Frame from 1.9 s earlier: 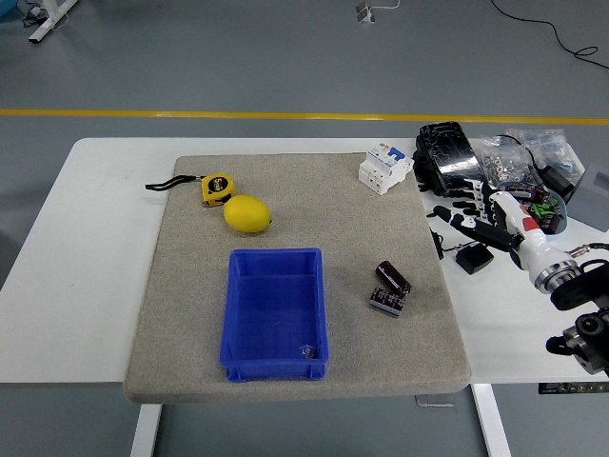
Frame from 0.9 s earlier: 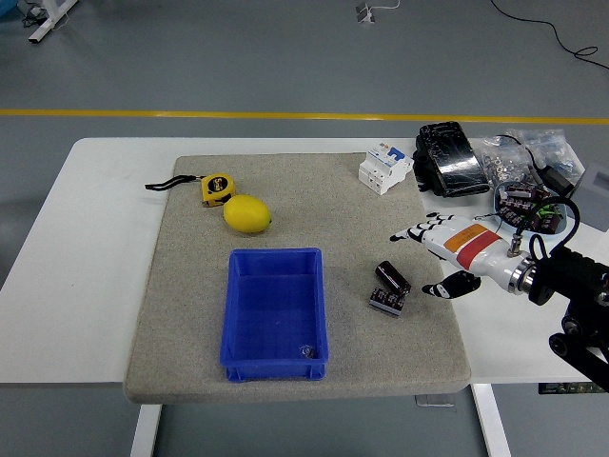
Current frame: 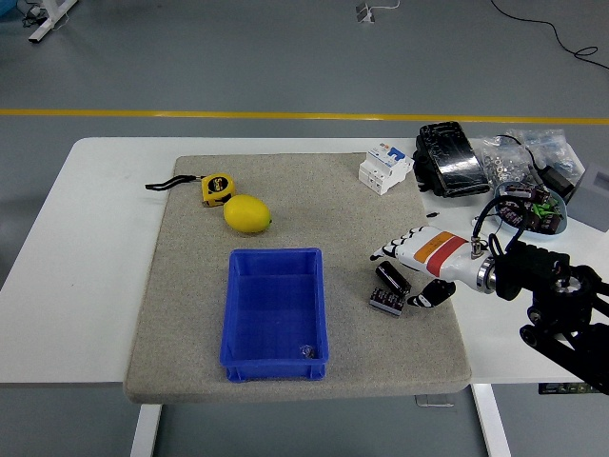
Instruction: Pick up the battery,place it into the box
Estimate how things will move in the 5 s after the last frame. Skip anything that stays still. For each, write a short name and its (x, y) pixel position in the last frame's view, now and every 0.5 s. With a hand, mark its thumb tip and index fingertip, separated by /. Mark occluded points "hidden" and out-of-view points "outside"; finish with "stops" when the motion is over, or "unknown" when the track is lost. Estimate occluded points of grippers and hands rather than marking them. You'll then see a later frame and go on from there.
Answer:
black cylindrical battery: (393, 278) (393, 278) (393, 278) (395, 279) (398, 278) (396, 274) (375, 257) (316, 251) (282, 299) (283, 324) (285, 326)
white and black robot hand: (408, 302)/(371, 258) (405, 305)/(368, 264) (405, 302)/(371, 262) (406, 298)/(379, 265) (406, 298)/(383, 268) (401, 294)/(380, 265) (379, 278)/(361, 248) (322, 272)/(298, 239) (292, 296)/(250, 249) (307, 284)/(262, 220) (353, 293)/(327, 243)

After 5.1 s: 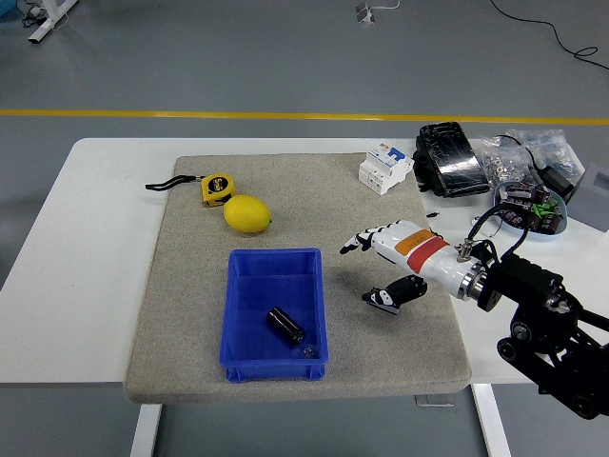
black cylindrical battery: (285, 326) (285, 326) (285, 326) (285, 326) (285, 326) (285, 326) (285, 326) (285, 326) (285, 326) (287, 319) (296, 291)
black and grey rectangular block: (384, 301) (384, 301) (384, 301) (385, 301) (385, 302) (388, 300) (389, 296) (365, 276) (321, 266) (287, 297) (265, 349)
white and black robot hand: (364, 297)/(342, 251) (367, 309)/(353, 268) (376, 316)/(364, 278) (380, 318)/(370, 282) (376, 315)/(370, 288) (377, 310)/(373, 286) (377, 305)/(373, 282) (352, 286)/(347, 262) (309, 279)/(301, 255) (282, 303)/(267, 273) (280, 307)/(253, 257)

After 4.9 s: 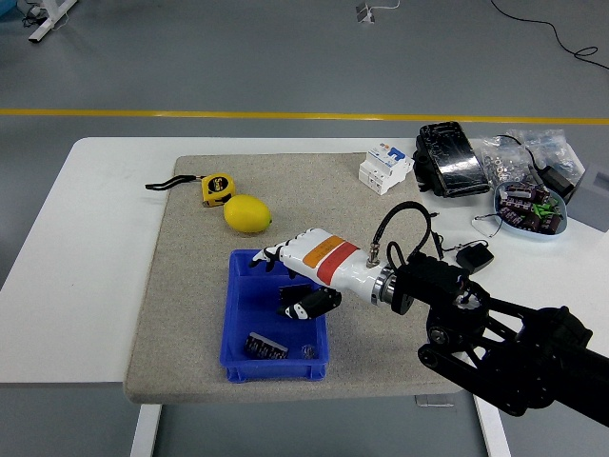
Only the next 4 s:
black cylindrical battery: (296, 294) (294, 279) stops
white and black robot hand: (279, 311)/(251, 265) (285, 288)/(260, 227) (329, 248)/(331, 188) (386, 219)/(396, 184) (455, 219)/(452, 198) (499, 227)/(484, 203) (505, 232)/(488, 205) (499, 226)/(482, 208) (495, 223)/(479, 210)

